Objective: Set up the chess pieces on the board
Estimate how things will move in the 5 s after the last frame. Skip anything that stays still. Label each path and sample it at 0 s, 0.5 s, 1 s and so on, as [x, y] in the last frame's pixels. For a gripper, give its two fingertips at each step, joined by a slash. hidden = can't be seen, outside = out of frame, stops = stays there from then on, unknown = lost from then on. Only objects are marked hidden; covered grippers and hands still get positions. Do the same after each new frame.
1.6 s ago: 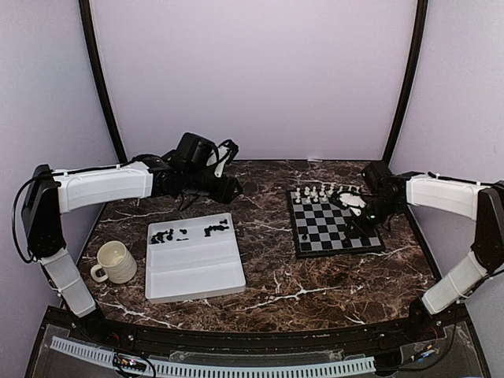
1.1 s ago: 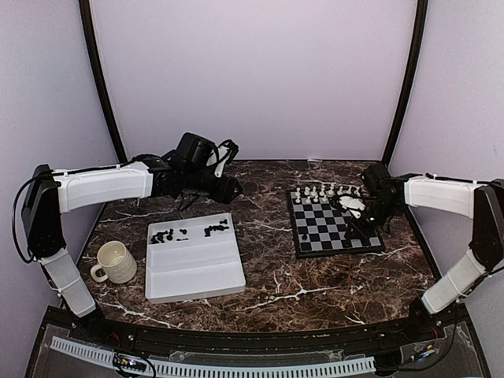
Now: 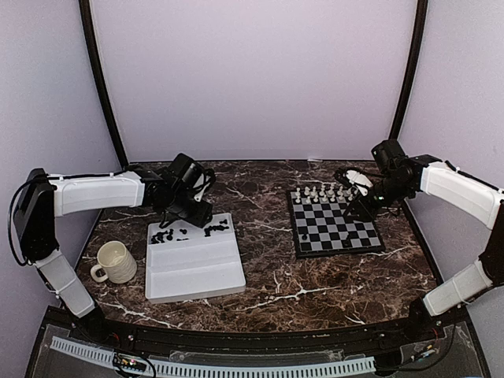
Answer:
tall black chess piece: [216, 228] [216, 228] [216, 227] hidden hidden hidden [220, 228] [205, 248] [199, 253] stops
black pawn: [225, 228] [225, 228] [225, 227] hidden hidden hidden [227, 228] [230, 246] [229, 252] stops
robot's left gripper: [198, 213]/[210, 218] [199, 230]/[210, 232] [212, 218]/[220, 221] [212, 225]/[219, 231] [214, 228]/[217, 230] [205, 217]/[208, 219] [218, 214]/[219, 214] [217, 217]/[218, 219] [197, 242]/[201, 246] [193, 254]/[198, 259] [193, 253]/[200, 259]
robot's right gripper: [344, 217]/[350, 210] [345, 222]/[350, 215] [344, 225]/[349, 218] [346, 227]/[350, 220] [345, 227]/[349, 220] [306, 208]/[309, 203] [245, 197]/[248, 195] [238, 210]/[242, 210] [246, 214]/[250, 212] [243, 219]/[247, 217] [243, 220]/[247, 217]

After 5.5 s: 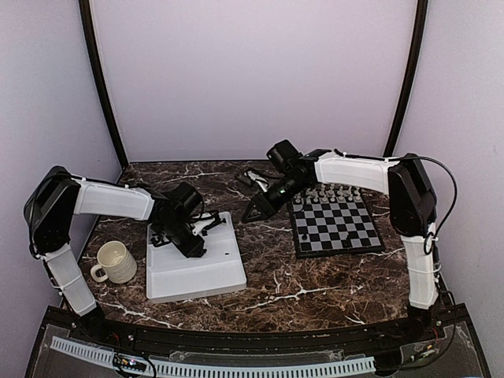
tall black chess piece: [202, 252] [208, 233] [213, 218] [217, 220] [221, 222] [247, 227] [310, 240] [323, 243] [319, 243] stops
robot's left gripper: [199, 252]/[202, 255] [199, 222]/[202, 225] [207, 219]/[210, 223] [209, 220]/[211, 224] [208, 220]/[212, 226] [163, 170]/[192, 186] [171, 173]/[195, 186] [174, 175]/[196, 188] stops
robot's right gripper: [243, 222]/[247, 219] [239, 222]/[243, 220] [220, 215]/[222, 218] [214, 220]/[216, 223] [214, 221]/[214, 222] [260, 217]/[260, 216] [324, 245]/[325, 244] [321, 246]/[322, 245] stops

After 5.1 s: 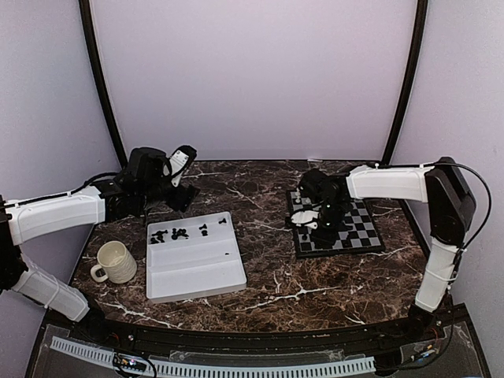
robot's left gripper: [177, 177]/[199, 191] [181, 189]/[199, 200] [205, 242]/[214, 249] [223, 248]/[230, 256] [230, 246]/[232, 248] [229, 240]/[233, 245] [229, 248]/[235, 253] [222, 244]/[230, 250] [208, 246]/[219, 252] [205, 247]/[217, 250] [200, 243]/[210, 247]
robot's right gripper: [319, 246]/[321, 241] [317, 236]/[320, 227] [322, 218]/[327, 210] [324, 220]/[329, 211] [321, 217]/[325, 211] [316, 215]/[320, 209] [316, 215]/[320, 209] [315, 215]/[319, 210] [314, 216]/[318, 211] [315, 219]/[319, 214] [314, 221]/[318, 216]

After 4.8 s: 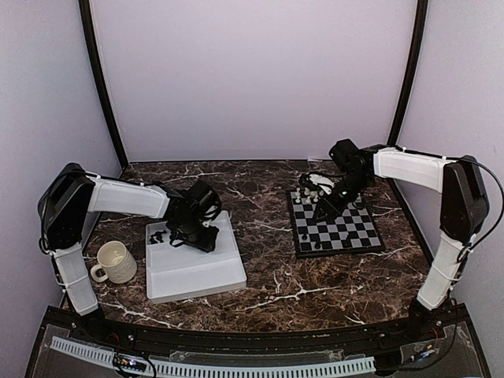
black pawn: hidden hidden hidden [220, 242] [220, 241] [220, 241] hidden hidden hidden hidden [239, 208]
robot's left gripper: [202, 244]/[212, 248] [202, 241]/[212, 247] [210, 240]/[215, 244] [214, 243]/[215, 245] [210, 237]/[216, 243] [219, 230]/[225, 237] [219, 237]/[224, 245] [215, 241]/[220, 248] [215, 245]/[218, 248] [215, 228]/[217, 231] [238, 206]/[241, 210]
robot's right gripper: [314, 221]/[318, 215] [314, 221]/[318, 216] [314, 221]/[318, 216] [314, 223]/[318, 218] [313, 223]/[317, 218] [313, 223]/[317, 218] [314, 226]/[318, 221] [313, 226]/[317, 221] [312, 224]/[316, 219] [299, 193]/[303, 190] [254, 210]/[257, 208]

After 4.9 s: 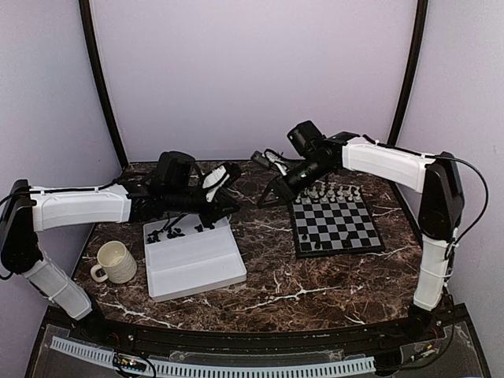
black pawn: [239, 208] [244, 211] [248, 214] [249, 214] [249, 213] [248, 213] [262, 213] [303, 218] [343, 232] [323, 229] [318, 234]
robot's left gripper: [237, 204]/[239, 208] [247, 215]/[249, 220] [245, 213]/[247, 217] [245, 209]/[247, 213] [245, 209]/[247, 214] [245, 210]/[247, 214] [241, 208]/[246, 222] [209, 178]/[227, 200] [204, 177]/[222, 198] stops
robot's right gripper: [259, 205]/[262, 203] [248, 212]/[250, 211] [253, 211]/[255, 210] [250, 215]/[251, 216] [249, 213]/[249, 214] [248, 212]/[248, 213] [251, 211]/[251, 212] [307, 218]/[307, 217] [355, 226]/[356, 225] [326, 229]/[326, 228] [320, 232]/[320, 231]

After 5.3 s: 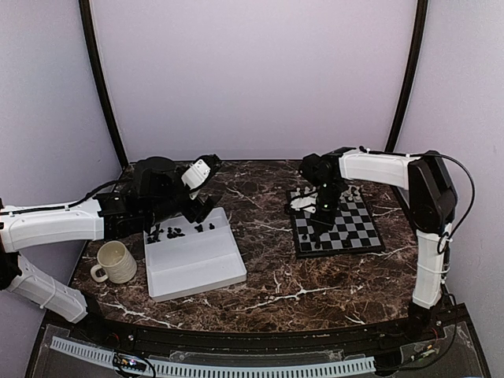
robot's left gripper: [201, 176]/[220, 197] [201, 176]/[220, 197] [202, 177]/[221, 198] [202, 178]/[221, 199] [203, 178]/[221, 199] [199, 182]/[218, 199] [156, 216]/[169, 217] [161, 236]/[173, 235] [159, 222]/[172, 221] [169, 232]/[179, 231] [174, 233]/[179, 233]
robot's right gripper: [318, 234]/[318, 233] [318, 237]/[319, 235] [317, 239]/[318, 235] [316, 237]/[317, 235] [316, 237]/[317, 233] [313, 233]/[316, 225] [326, 229]/[330, 220] [322, 226]/[325, 218] stops

